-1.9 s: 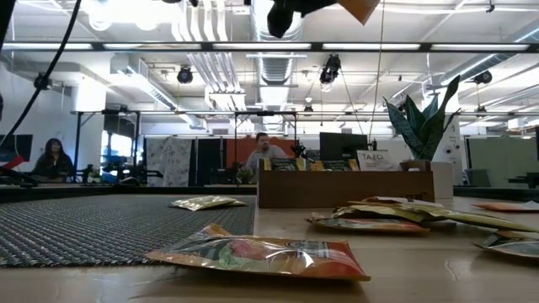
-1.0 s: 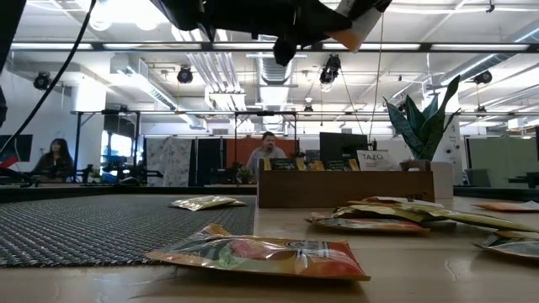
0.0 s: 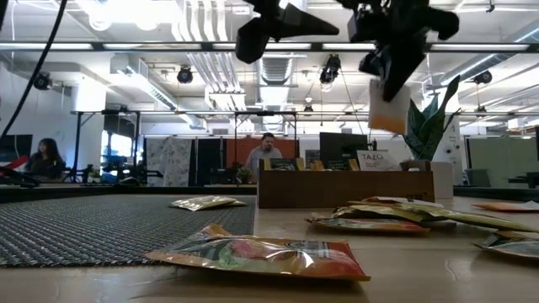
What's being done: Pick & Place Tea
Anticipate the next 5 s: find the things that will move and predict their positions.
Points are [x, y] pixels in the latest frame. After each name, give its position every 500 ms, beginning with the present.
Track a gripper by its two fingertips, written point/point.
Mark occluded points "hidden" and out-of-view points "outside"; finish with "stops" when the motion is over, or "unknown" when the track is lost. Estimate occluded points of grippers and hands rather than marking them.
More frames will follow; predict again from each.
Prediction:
white and orange Tazo tea packet: [389, 107] [386, 129] [382, 152] [379, 172] stops
white and orange Tazo tea packet: [510, 206] [510, 206] [510, 206] [510, 206] [510, 206] [510, 206] [525, 210] [537, 214] stops
robot's left gripper: [337, 29]/[352, 5] [311, 17]/outside [251, 44]/[264, 32] [244, 53]/[258, 42] [250, 62]/[263, 52] [259, 61]/[272, 48] [262, 60]/[276, 46] [336, 79]/[351, 59] [404, 51]/[425, 26] [406, 61]/[427, 38] [439, 71]/[463, 45]
robot's right gripper: [386, 101]/[386, 101] [383, 153]/[383, 153] [376, 156]/[374, 157] [390, 114]/[388, 118] [475, 155]/[485, 160] [491, 199]/[498, 201] [508, 198]/[513, 202] [535, 168]/[537, 172] outside [529, 159]/[532, 164] outside

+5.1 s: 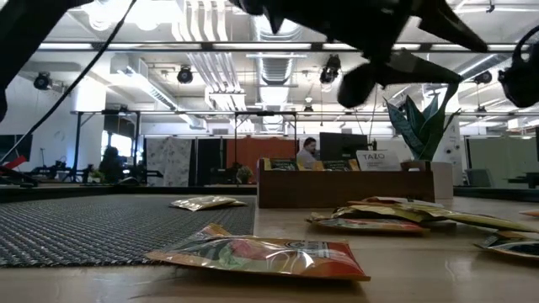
white and orange Tazo tea packet: [537, 214] [537, 214] [536, 216] [532, 216] [530, 199] [527, 181] [504, 169] [449, 165] [395, 162] [383, 173] [383, 181]
robot's left gripper: [460, 75]/[485, 47] outside [535, 218]/outside [522, 239]/outside [527, 240]/outside [523, 217]/outside [429, 68]/[459, 52] [324, 10]/outside [275, 56]/[296, 45] [261, 65]/[281, 57] [207, 108]/[227, 106]
robot's right gripper: outside outside outside outside outside outside [502, 116]/[502, 116] [405, 117]/[405, 117] [387, 153]/[387, 153] [380, 155]/[376, 155] [361, 96]/[354, 100]

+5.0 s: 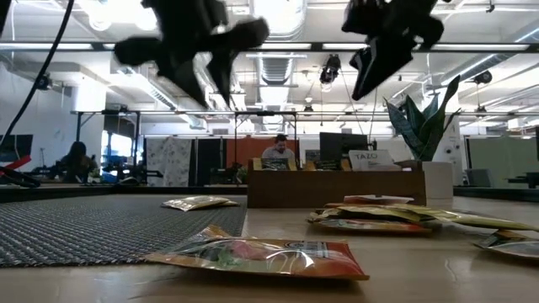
white and orange Tazo tea packet: [371, 172] [371, 172] [371, 172] [376, 172] [388, 172] [388, 172] [390, 172] [397, 172] stops
white and orange Tazo tea packet: [383, 181] [383, 181] [383, 181] [388, 181] [401, 181] [401, 181] [403, 181] [410, 181] stops
yellow tea packet: [195, 203] [195, 203] [197, 204] [207, 207] [216, 212] [217, 215] [228, 215] [256, 215] [266, 215] [258, 211] [253, 203]
yellow tea packet: [213, 203] [213, 203] [213, 203] [216, 204] [224, 205] [224, 205] [229, 205] [243, 206] stops
red and orange mango tea packet: [258, 255] [258, 255] [258, 255] [262, 262] [271, 276] [271, 276] [281, 275] [363, 271] [394, 270] [389, 270] [384, 270]
wooden tea box: [336, 187] [336, 187] [336, 187] [342, 187] [358, 187] [358, 187] [360, 187] [369, 187] stops
grey woven placemat: [120, 229] [120, 229] [120, 230] [123, 235] [131, 246] [131, 246] [139, 247] [163, 249] [172, 250] stops
robot's left gripper: [207, 108]/[227, 106] [188, 187]/[208, 180] [178, 201]/[198, 196] [204, 207]/[225, 198] [222, 195]/[244, 179] [192, 173]/[217, 160] [194, 218]/[220, 201] [202, 226]/[229, 207] [218, 211]/[243, 191] [236, 208]/[259, 188] [241, 206]/[260, 189]
robot's right gripper: [361, 96]/[354, 100] [369, 101]/[367, 111] [331, 105]/[334, 119] [300, 134]/[303, 146] [292, 133]/[295, 144] [294, 118]/[298, 134] [282, 156]/[287, 169] [286, 181]/[292, 191] [298, 191]/[297, 196] [289, 223]/[290, 224] [278, 201]/[278, 203]

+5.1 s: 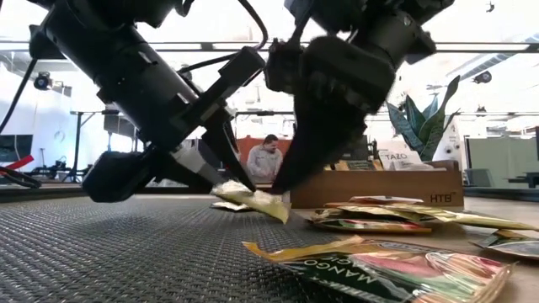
yellow tea packet: [252, 201] [237, 101] [242, 38] [266, 38] [271, 48] [274, 57] [282, 51] [301, 66] [316, 102] [319, 130] [321, 150]
robot's left gripper: [244, 200]/[256, 191] [245, 91]/[245, 91] [248, 34]/[248, 34] [270, 30]/[270, 30] [270, 48]/[270, 48] [271, 54]/[271, 54] [276, 52]/[276, 52] [265, 75]/[271, 83] [197, 103]/[208, 105] [185, 133]/[197, 126] [158, 148]/[170, 141]
robot's right gripper: [276, 187]/[277, 189] [302, 70]/[301, 76] outside/[321, 13] [305, 21]/[311, 37] [285, 36]/[295, 58] [282, 44]/[293, 66] [282, 50]/[286, 58] [285, 61]/[285, 61] [322, 94]/[322, 94] [319, 127]/[319, 127] [327, 142]/[327, 142]

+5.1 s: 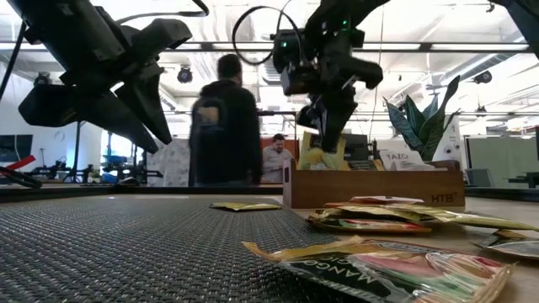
yellow tea packet: [322, 154] [321, 169] [318, 173] stops
yellow tea packet: [246, 206] [246, 206] [246, 206] [246, 206] [246, 206] [246, 206] [234, 207] [220, 208] [206, 209] [198, 209] [199, 207]
red and orange mango tea packet: [382, 270] [382, 270] [382, 270] [382, 270] [382, 270] [382, 270] [390, 275] [401, 281] [411, 287] stops
grey woven placemat: [168, 250] [168, 250] [168, 250] [168, 250] [168, 250] [168, 250] [160, 250] [150, 250] [139, 251] stops
robot's left gripper: [158, 148]/[170, 141] [159, 147]/[171, 141] [165, 144]/[176, 137] [240, 153]/[250, 145] [315, 129]/[326, 115] [254, 171]/[264, 169] [228, 191]/[238, 190] [205, 222]/[214, 222] [190, 206]/[195, 207] [159, 166]/[162, 164] [161, 206]/[168, 198]
robot's right gripper: [328, 150]/[328, 150] [324, 153]/[323, 154] [321, 118]/[317, 122] [363, 80]/[360, 89] [471, 114]/[471, 129] [446, 108]/[447, 122] [397, 115]/[400, 131] [288, 149]/[296, 160] [259, 181]/[271, 189] [257, 170]/[259, 170] [253, 201]/[251, 194]

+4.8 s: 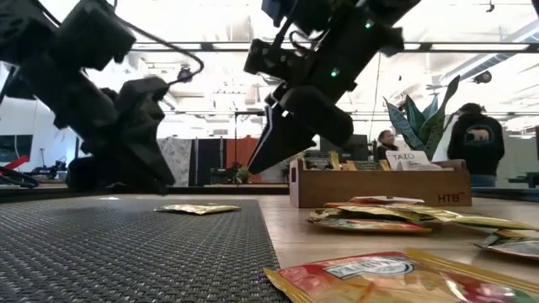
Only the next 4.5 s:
yellow tea packet: [198, 209] [200, 205] [187, 194] [183, 186] [185, 184] [191, 192] [196, 198] [201, 203] stops
robot's left gripper: [166, 192]/[172, 184] [177, 218]/[184, 211] [181, 207]/[188, 200] [176, 209]/[183, 202] [175, 210]/[181, 202] [173, 210]/[180, 203] [178, 193]/[183, 185] [178, 181]/[181, 173] [176, 213]/[179, 205] [177, 213]/[180, 205]
robot's right gripper: [253, 173]/[252, 169] [232, 212]/[229, 201] [212, 184]/[210, 176] [204, 151]/[203, 145] [198, 146]/[200, 139] [225, 138]/[224, 133] [251, 163]/[251, 165] [237, 154]/[256, 171] [238, 190]/[261, 206] [226, 195]/[248, 211]

